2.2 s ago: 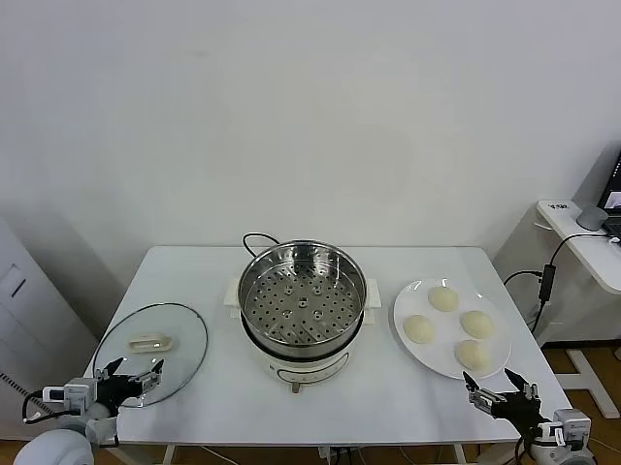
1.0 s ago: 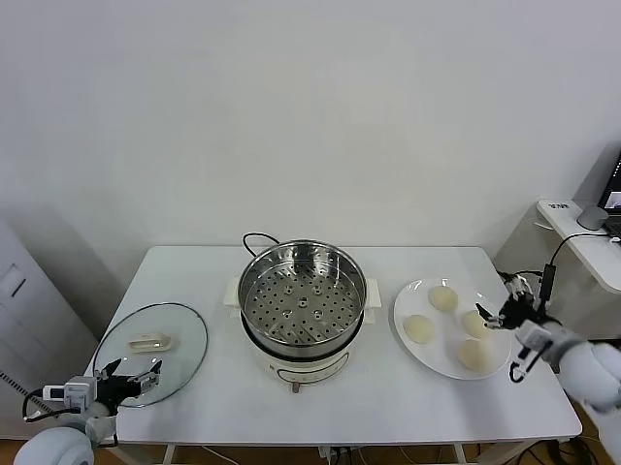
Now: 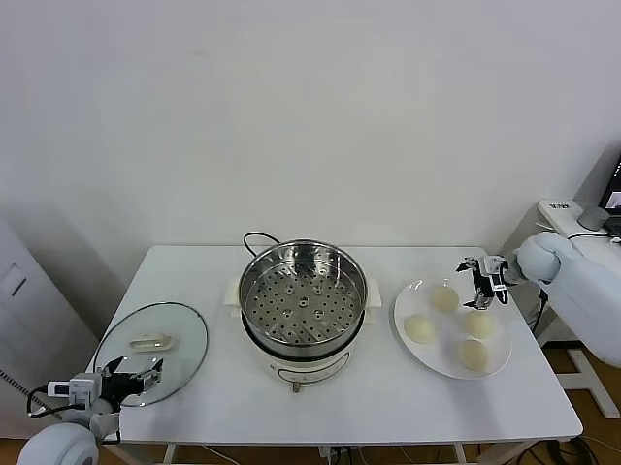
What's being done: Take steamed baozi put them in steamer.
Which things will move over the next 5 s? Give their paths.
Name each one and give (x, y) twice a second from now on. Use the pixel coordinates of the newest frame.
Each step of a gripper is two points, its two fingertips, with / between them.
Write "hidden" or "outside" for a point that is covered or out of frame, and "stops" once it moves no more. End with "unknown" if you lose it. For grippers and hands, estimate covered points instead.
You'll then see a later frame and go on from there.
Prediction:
white baozi: (443, 298) (443, 298) (443, 298) (431, 278) (418, 258) (395, 238) (325, 224) (315, 246) (307, 265) (304, 274) (304, 276)
robot's right gripper: (460, 274)/(466, 306) (451, 281)/(459, 311) (447, 284)/(452, 311) (445, 290)/(449, 308) (438, 270)/(442, 287) (379, 218)/(389, 235) (313, 223)/(330, 236) (304, 251)/(323, 259) (297, 267)/(316, 274) (292, 271)/(319, 279) (295, 259)/(329, 270)

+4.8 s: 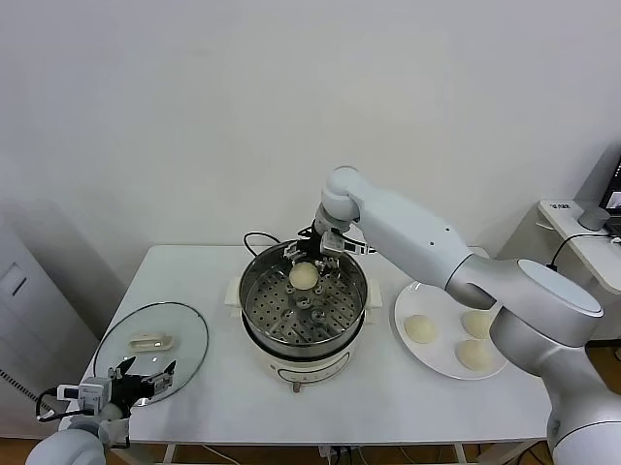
white baozi: (419, 328) (419, 328) (419, 328) (419, 328) (419, 328) (419, 328) (419, 328) (420, 303) (386, 252) (322, 247) (284, 276)
robot's right gripper: (290, 268)/(323, 277) (324, 245)/(359, 261) (390, 247)/(415, 275) (410, 275)/(427, 305) (417, 300)/(430, 330) (419, 314)/(430, 343) (419, 323)/(425, 341) (417, 292)/(423, 309) (382, 246)/(386, 264) (322, 246)/(322, 264) (289, 275)/(289, 293)

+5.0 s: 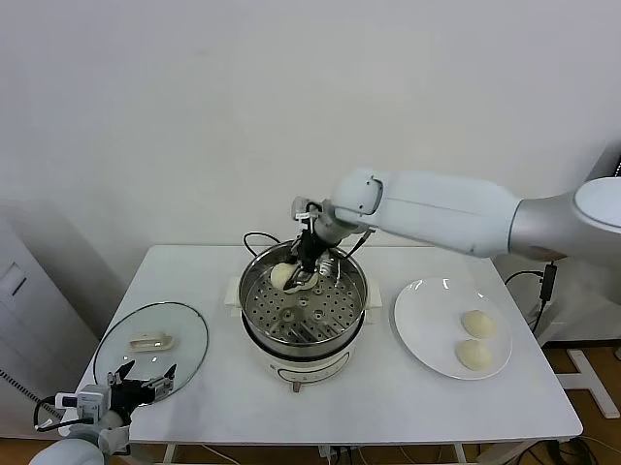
white baozi: (284, 276) (278, 294) (274, 297) stops
white baozi: (474, 355) (474, 355) (474, 355) (474, 355) (474, 355) (474, 355) (474, 355) (474, 355) (474, 355) (450, 302) (402, 304)
robot's right gripper: (289, 275)/(289, 293) (284, 290)/(283, 309) (280, 282)/(280, 314) (337, 259)/(341, 293) (433, 284)/(444, 318) (460, 312)/(476, 346) (467, 331)/(483, 364) (467, 338)/(481, 368) (472, 347)/(481, 366) (443, 291)/(452, 310) (365, 245)/(379, 263)

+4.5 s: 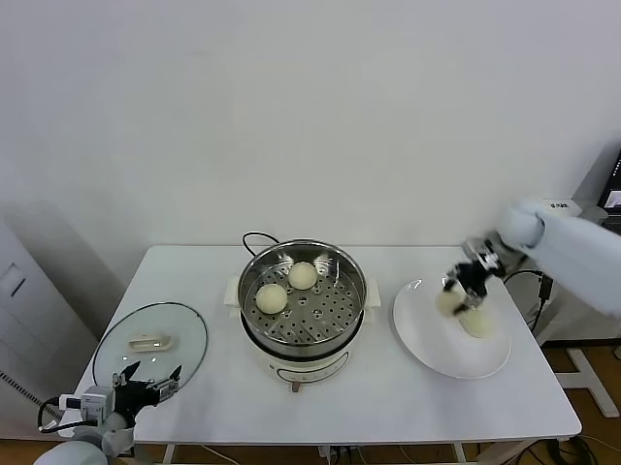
white baozi: (450, 302) (402, 304) (353, 305) (305, 306) (302, 325) (299, 330) stops
robot's right gripper: (443, 291)/(452, 310) (365, 245)/(379, 263) (300, 272)/(321, 285) (294, 308)/(318, 314) (291, 327)/(315, 329) (281, 329)/(320, 330) (312, 271)/(349, 284) (404, 241)/(431, 268) (456, 263)/(476, 293) (465, 289)/(483, 319) (474, 303)/(490, 333)

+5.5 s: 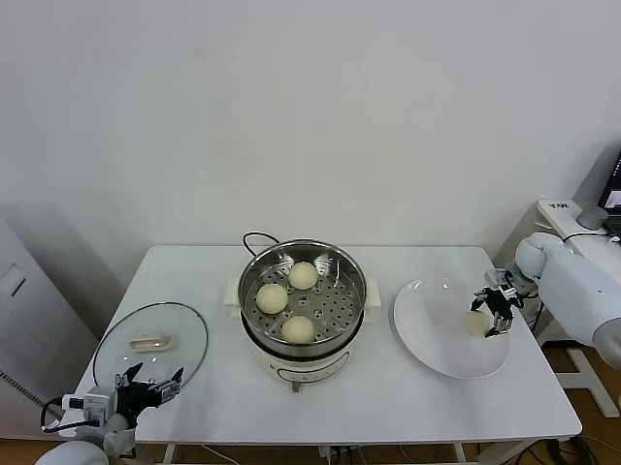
white baozi: (477, 324) (475, 321) (470, 294) (438, 256) (386, 247) (342, 258) (331, 280) (331, 295) (334, 301) stops
robot's left gripper: (141, 366)/(180, 370) (143, 368)/(181, 371) (142, 367)/(181, 371) (143, 366)/(182, 369) (144, 365)/(183, 369) (144, 366)/(183, 369) (142, 368)/(181, 371) (141, 370)/(180, 373) (141, 371)/(180, 373) (137, 363)/(176, 364) (134, 351)/(174, 351)
robot's right gripper: (477, 313)/(490, 338) (476, 314)/(483, 331) (471, 287)/(478, 304) (441, 248)/(447, 267) (391, 238)/(394, 257) (350, 250)/(351, 269) (339, 273)/(339, 292) (339, 287)/(339, 310) (340, 270)/(339, 304) (347, 227)/(336, 256) (369, 195)/(346, 216)

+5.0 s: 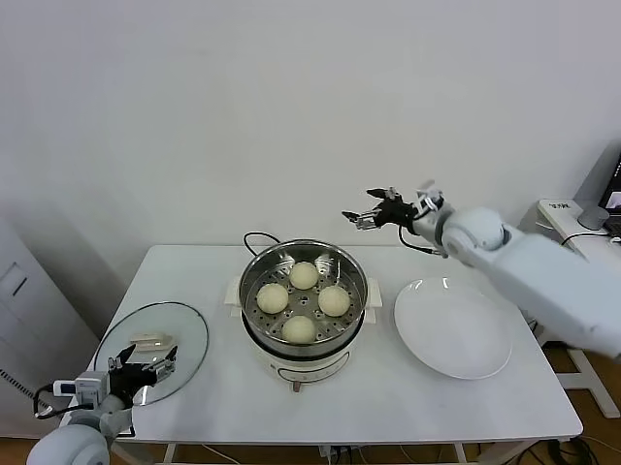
glass lid with cream handle: (151, 354) (151, 354) (151, 354) (151, 354) (151, 354) (151, 354) (151, 354) (147, 350) (142, 336) (142, 301) (151, 274)
robot's left gripper: (134, 350)/(173, 351) (133, 336)/(173, 337) (112, 323)/(152, 332) (108, 315)/(138, 337) (133, 320)/(147, 345) (149, 323)/(156, 346) (148, 316)/(153, 339) (148, 314)/(152, 330) (144, 312)/(145, 314) (137, 270)/(138, 272) (150, 242)/(151, 244)
robot's right gripper: (371, 195)/(347, 215) (413, 209)/(382, 217) (457, 255)/(423, 256) (475, 287)/(441, 282) (479, 296)/(445, 291) (480, 303)/(446, 297) (477, 307)/(443, 301) (481, 307)/(447, 302) (481, 308)/(446, 303) (487, 305)/(451, 301) (487, 302)/(451, 299)

